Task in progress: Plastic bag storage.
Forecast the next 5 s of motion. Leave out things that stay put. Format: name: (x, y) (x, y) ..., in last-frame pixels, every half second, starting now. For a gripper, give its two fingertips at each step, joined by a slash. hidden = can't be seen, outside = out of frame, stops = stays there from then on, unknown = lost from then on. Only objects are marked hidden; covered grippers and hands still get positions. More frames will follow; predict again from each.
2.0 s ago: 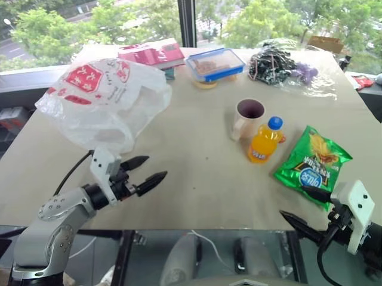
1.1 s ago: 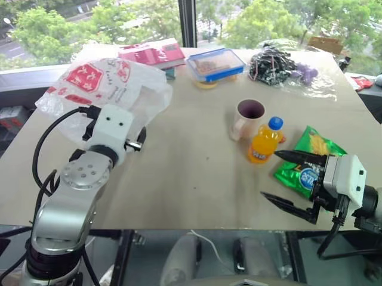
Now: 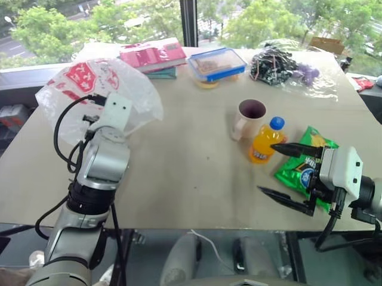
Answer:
white plastic bag with red print: (99, 100) (113, 95) (128, 95) (124, 110) (127, 105) (128, 110) (126, 111) (124, 112) stops
orange soda bottle: (265, 141) (269, 142) (265, 141) (265, 141) (269, 135) (264, 123) (261, 122) (257, 122) (270, 123) (277, 122) (278, 122)
pink mug: (248, 119) (252, 119) (248, 119) (249, 119) (249, 119) (243, 116) (238, 115) (233, 114) stops
red lollipop: (276, 139) (281, 139) (276, 139) hidden hidden hidden hidden (273, 147) stops
left gripper: (107, 113)/(116, 116) (131, 112)/(136, 114) (147, 89)/(149, 91) (118, 125)/(120, 127) (126, 116)/(128, 118) (135, 122)/(137, 123) (135, 125)/(136, 126) (134, 127)/(136, 129) (132, 123)/(134, 125) (133, 126)/(135, 129) (135, 126)/(137, 128)
right gripper: (270, 145)/(257, 186) (264, 147)/(252, 187) (262, 144)/(249, 182) (252, 138)/(238, 171) (263, 120)/(244, 147) (286, 113)/(261, 132) (272, 110)/(254, 124) (258, 107)/(246, 116) (284, 112)/(269, 117) (281, 110)/(266, 115) (279, 110)/(266, 118)

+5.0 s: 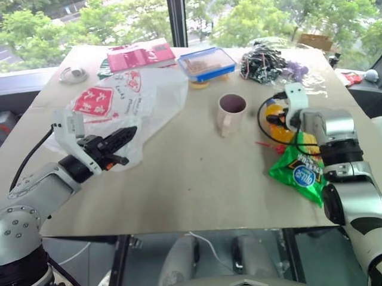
white plastic bag with red print: (122, 112) (122, 109) (124, 108) (124, 109) (124, 112) (137, 123) (136, 126) (137, 126) (84, 142) (110, 139) (109, 145)
orange soda bottle: (278, 122) (266, 141) (242, 153) (233, 154) (230, 151) (192, 135) (175, 140) (186, 132) (148, 149) (142, 144) (142, 145)
red lollipop: (273, 147) (269, 163) (264, 187) (261, 188) stops
left gripper: (135, 126)/(137, 128) (138, 124)/(140, 126) (139, 125)/(141, 127) (139, 127)/(141, 129) (138, 132)/(140, 134) (154, 149)/(156, 151) (159, 153)/(161, 155) (164, 150)/(166, 152) (168, 148)/(169, 151) (149, 149)/(150, 151) (137, 160)/(139, 162)
right gripper: (279, 110)/(266, 118) (271, 121)/(263, 128) (260, 140)/(240, 156) (243, 150)/(224, 167) (239, 152)/(223, 167) (202, 134)/(192, 153) (177, 133)/(169, 153) (196, 129)/(189, 147) (149, 122)/(149, 143) (218, 130)/(201, 146) (258, 172)/(244, 190)

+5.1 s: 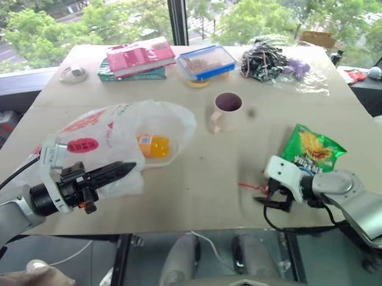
white plastic bag with red print: (109, 147) (110, 148) (108, 147) (105, 148) (104, 147) (104, 147) (103, 148) (100, 148) (95, 149) (91, 149) (91, 149)
orange soda bottle: (142, 145) (144, 144) (141, 145) (141, 146) (140, 146) (139, 147) (139, 147) (134, 146) (118, 146) (121, 151) (121, 142)
pink mug: (227, 111) (229, 112) (226, 111) (227, 111) (225, 111) (224, 111) (222, 114) (204, 128) (156, 142) (158, 127) (144, 141)
red lollipop: (260, 188) (253, 183) (223, 161) hidden hidden hidden hidden hidden (121, 163) hidden hidden
left gripper: (135, 162)/(137, 164) (135, 163)/(137, 165) (137, 164)/(139, 166) (138, 167)/(140, 169) (138, 161)/(140, 163) (138, 157)/(139, 159) (136, 160)/(138, 162) (130, 157)/(132, 159) (110, 151)/(112, 153) (113, 145)/(115, 147) (123, 143)/(125, 145)
right gripper: (266, 180)/(253, 198) (259, 180)/(254, 190) (210, 153)/(207, 164) (131, 138)/(127, 151) (178, 126)/(165, 137) (216, 115)/(198, 124) (214, 116)/(207, 120) (196, 128)/(192, 131) (155, 133)/(152, 135) (149, 122)/(146, 123) (149, 137)/(133, 158)

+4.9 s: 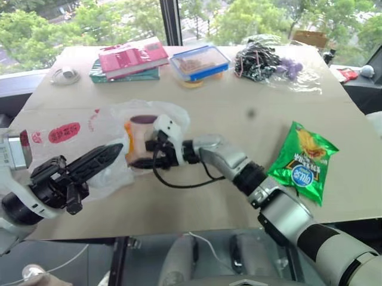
white plastic bag with red print: (91, 149) (93, 150) (99, 154) (121, 143) (175, 124) (190, 127) (188, 106) (197, 116) (201, 127) stops
orange soda bottle: (121, 143) (123, 139) (125, 141) (129, 139) (176, 119) (193, 121) (192, 110) (193, 115) (196, 125) hidden hidden
pink mug: (144, 139) (143, 148) (158, 145) (160, 145) (194, 129) (211, 132) (208, 121) (208, 123) (217, 137) stops
left gripper: (122, 143)/(124, 145) (128, 142)/(130, 145) (137, 150)/(138, 152) (144, 144)/(146, 146) (163, 116)/(165, 118) (178, 114)/(179, 116) (149, 64)/(152, 67) (166, 81)/(168, 83) (181, 101)/(183, 103) (185, 102)/(187, 105) (187, 104)/(189, 106)
right gripper: (145, 143)/(128, 164) (164, 115)/(153, 134) (171, 117)/(166, 122) (199, 103)/(196, 105) (240, 77)/(236, 80) (245, 98)/(242, 101) (275, 100)/(261, 106) (297, 114)/(278, 125) (327, 152)/(304, 174) (321, 176)/(313, 179) (303, 176)/(299, 174)

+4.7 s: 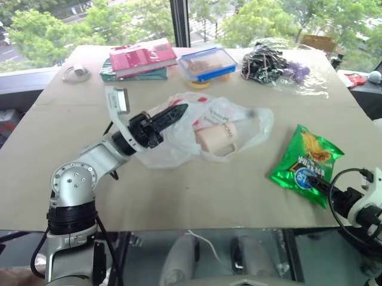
white plastic bag with red print: (201, 127) (200, 127) (199, 126) (196, 128) (188, 131) (176, 129) (174, 128) (176, 128) (176, 127) (177, 127) (181, 107)
pink mug: (217, 137) (215, 137) (213, 136) (211, 136) hidden hidden hidden (202, 141) (202, 140) (202, 138) (202, 132)
green bag of chips: (309, 165) (296, 158) (272, 163) (244, 170) (212, 142) (196, 126) (182, 129) (168, 135) (162, 137) (162, 137) (170, 126)
left gripper: (187, 104)/(189, 105) (187, 104)/(189, 106) (187, 106)/(189, 109) (189, 125)/(191, 127) (192, 159)/(194, 161) (188, 170)/(190, 172) (182, 144)/(184, 146) (176, 110)/(178, 112) (174, 95)/(176, 98) (174, 95)/(176, 98) (153, 57)/(156, 59)
right gripper: (312, 181)/(307, 178) (298, 174)/(294, 172) (277, 178)/(274, 177) (255, 184)/(252, 184) (222, 150)/(219, 152) (213, 137)/(210, 140) (213, 127)/(204, 134) (213, 117)/(196, 128) (218, 115)/(203, 127) (227, 118)/(218, 124) (249, 72)/(244, 73)

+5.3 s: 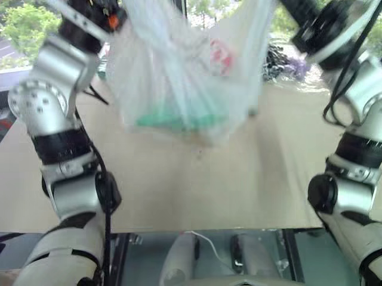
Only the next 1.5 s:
white plastic bag with red print: (186, 76) (260, 71) (259, 97) (261, 108)
pink mug: (202, 125) (281, 114) (269, 119) (264, 120)
green bag of chips: (181, 110) (240, 100) (244, 104) (245, 106)
left gripper: (122, 0)/(125, 0) (199, 19)/(202, 22) (198, 71)/(210, 77) (186, 95)/(207, 107)
right gripper: (272, 0)/(269, 0) (340, 0)/(337, 0) (311, 93)/(297, 100) (310, 136)/(285, 153)

